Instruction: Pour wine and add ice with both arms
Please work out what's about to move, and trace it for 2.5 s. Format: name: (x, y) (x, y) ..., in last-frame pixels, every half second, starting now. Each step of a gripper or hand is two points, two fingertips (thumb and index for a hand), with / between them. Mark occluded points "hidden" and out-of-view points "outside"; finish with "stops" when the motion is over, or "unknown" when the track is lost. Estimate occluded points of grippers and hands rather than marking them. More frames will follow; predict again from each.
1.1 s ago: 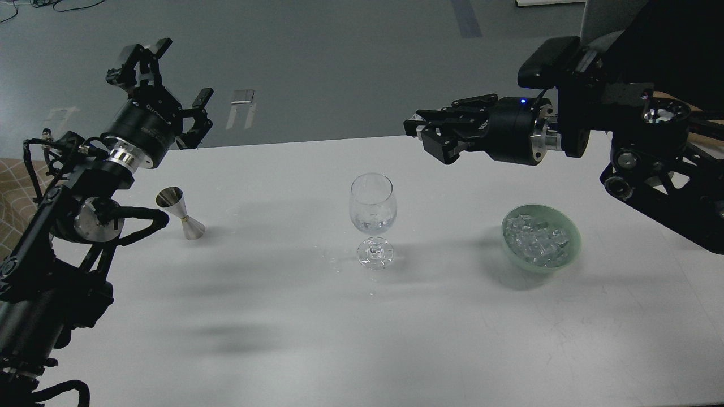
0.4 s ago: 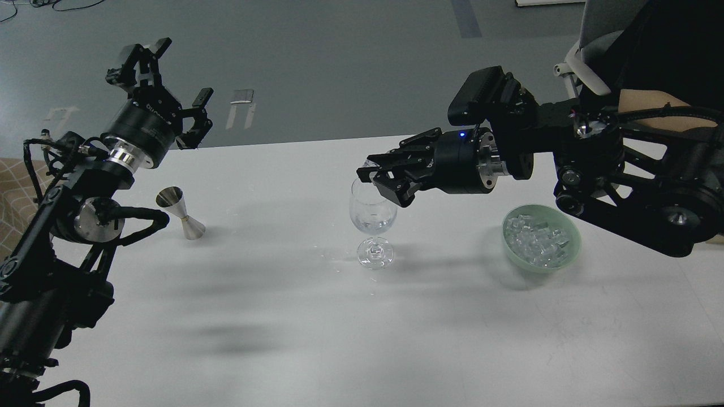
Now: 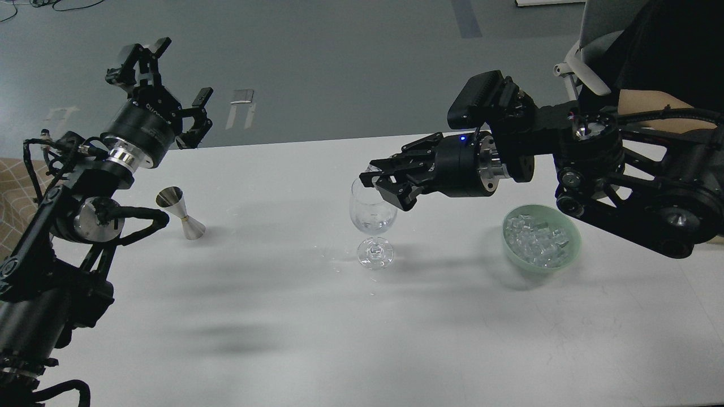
clear ice cube: (371, 173) (370, 176) (373, 217) stops
left robot hand: (209, 90)/(169, 41) (208, 89)/(167, 40) (208, 89)/(167, 40) (205, 84)/(161, 34) (208, 69)/(166, 19) (217, 78)/(180, 27)
right robot hand: (376, 181)/(362, 176) (373, 183)/(360, 180) (370, 191)/(354, 184) (393, 28)/(377, 17) outside (437, 21)/(436, 1)
robot's left gripper: (167, 40)/(206, 86) (166, 40)/(206, 85) (165, 40)/(205, 85) (160, 35)/(202, 80) (164, 18)/(205, 64) (180, 28)/(214, 74)
robot's right gripper: (366, 182)/(371, 176) (360, 191)/(374, 173) (356, 195)/(380, 163) (374, 25)/(411, 27) outside outside

